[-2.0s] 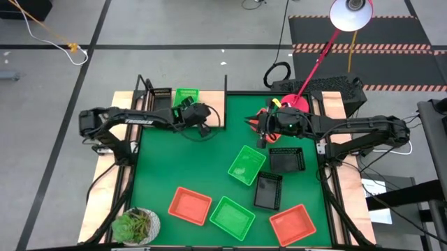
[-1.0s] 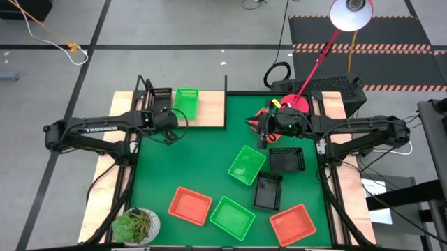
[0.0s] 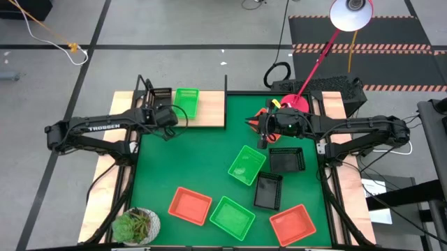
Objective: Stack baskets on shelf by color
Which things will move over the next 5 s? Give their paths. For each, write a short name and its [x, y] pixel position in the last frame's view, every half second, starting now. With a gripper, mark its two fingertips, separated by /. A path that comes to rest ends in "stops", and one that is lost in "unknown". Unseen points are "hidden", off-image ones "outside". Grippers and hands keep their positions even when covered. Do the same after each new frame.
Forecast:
red plastic basket: [266, 125] [266, 125] [266, 125] [266, 125] [266, 125] [266, 125] [266, 125] [266, 125] [266, 123] [266, 121] [256, 108]
robot's left gripper: [162, 118]/[162, 119] [165, 120]/[165, 120] [166, 120]/[166, 120] [161, 118]/[162, 118] [162, 120]/[162, 121] [178, 123]/[179, 123] [190, 127]/[191, 128] [190, 128]/[190, 128] [190, 128]/[190, 128] [192, 128]/[192, 129] [194, 125]/[194, 125]
robot's right gripper: [245, 121]/[245, 119] [245, 121]/[245, 119] [245, 121]/[245, 119] [245, 121]/[245, 119] [245, 121]/[245, 119] [250, 123]/[250, 121] [267, 122]/[268, 120] [280, 130]/[279, 124] [281, 134]/[279, 128] [277, 134]/[277, 134] [262, 122]/[262, 122]

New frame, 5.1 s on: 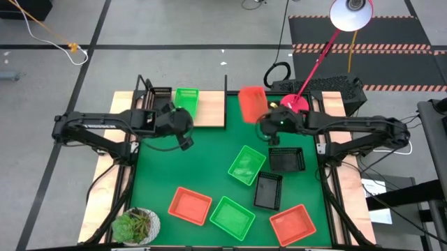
red plastic basket: [254, 105] [226, 93] [203, 88] [211, 92] [209, 94] [205, 100] [208, 101] [208, 103] [210, 104] stops
robot's left gripper: [192, 123]/[192, 123] [185, 113]/[185, 114] stops
robot's right gripper: [257, 120]/[257, 120] [229, 112]/[229, 112] [205, 107]/[205, 106] [211, 107]/[211, 107] [210, 110]/[211, 110] [207, 115]/[207, 115] [208, 117]/[208, 117] [203, 120]/[203, 119] [211, 120]/[211, 120] [212, 119]/[212, 117] [211, 120]/[212, 116]

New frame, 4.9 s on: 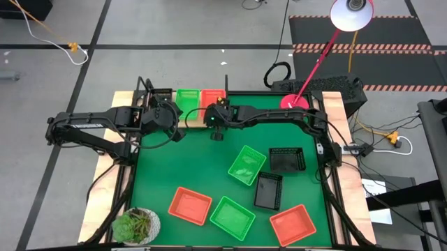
robot's left gripper: [182, 111]/[182, 112] [182, 112]/[182, 112] [180, 119]/[180, 119] [186, 123]/[186, 124] [192, 120]/[193, 123] [190, 114]/[192, 122] [188, 113]/[190, 118] stops
robot's right gripper: [211, 119]/[212, 116] [209, 122]/[210, 116] [233, 109]/[235, 104] [245, 100]/[245, 99] [242, 104]/[243, 103] stops

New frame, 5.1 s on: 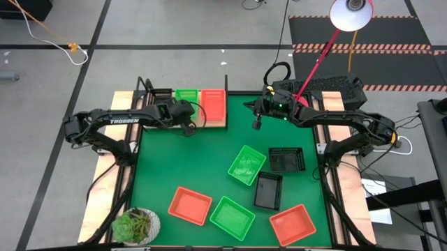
robot's left gripper: [188, 114]/[190, 118] [188, 114]/[190, 118] [187, 112]/[191, 119] [188, 115]/[191, 123] [187, 130]/[189, 140] [206, 151]/[207, 162] [234, 167]/[232, 177] [238, 174]/[234, 182] [236, 170]/[233, 176] stops
robot's right gripper: [243, 103]/[243, 103] [243, 103]/[243, 103] [243, 103]/[243, 103] [243, 106]/[243, 106] [245, 133]/[245, 132] [249, 163]/[249, 160] [256, 165]/[256, 160] [261, 164]/[261, 159] [260, 159]/[260, 154] stops

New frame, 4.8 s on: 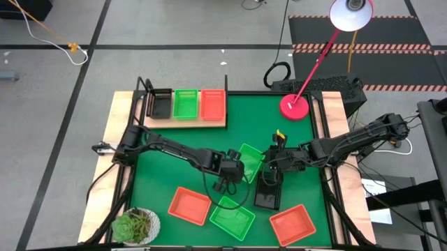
green plastic basket: [247, 163] [242, 158] [231, 142] [210, 119] [196, 102] [192, 95] [188, 97] [186, 100] stops
robot's left gripper: [236, 170]/[233, 177] [233, 170]/[232, 171] [220, 156]/[220, 156] [199, 132]/[198, 133] [187, 117]/[187, 117] [184, 110]/[184, 110] [182, 109]/[182, 109] [180, 113]/[180, 113] stops

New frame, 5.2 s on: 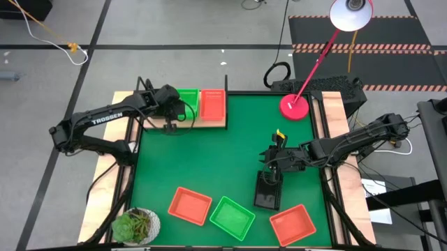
black plastic basket: [268, 190] [268, 190] [268, 190] [268, 190] [268, 190] [268, 190] [267, 190] [263, 190] [260, 190] [259, 188] [258, 187]
robot's left gripper: [179, 109]/[179, 113] [179, 108]/[180, 114] [189, 121]/[190, 127] [194, 145]/[193, 151] [191, 146]/[191, 153] [192, 147]/[192, 154] [194, 147]/[194, 154] [198, 146]/[198, 153] [205, 147]/[205, 153] stops
robot's right gripper: [259, 160]/[259, 154] [259, 160]/[259, 154] [257, 160]/[258, 154] [258, 164]/[258, 158] [269, 180]/[268, 175] [283, 200]/[281, 194] [283, 196]/[280, 192] [275, 194]/[273, 191] [272, 196]/[268, 191] [268, 195]/[266, 193] [267, 196]/[263, 192]

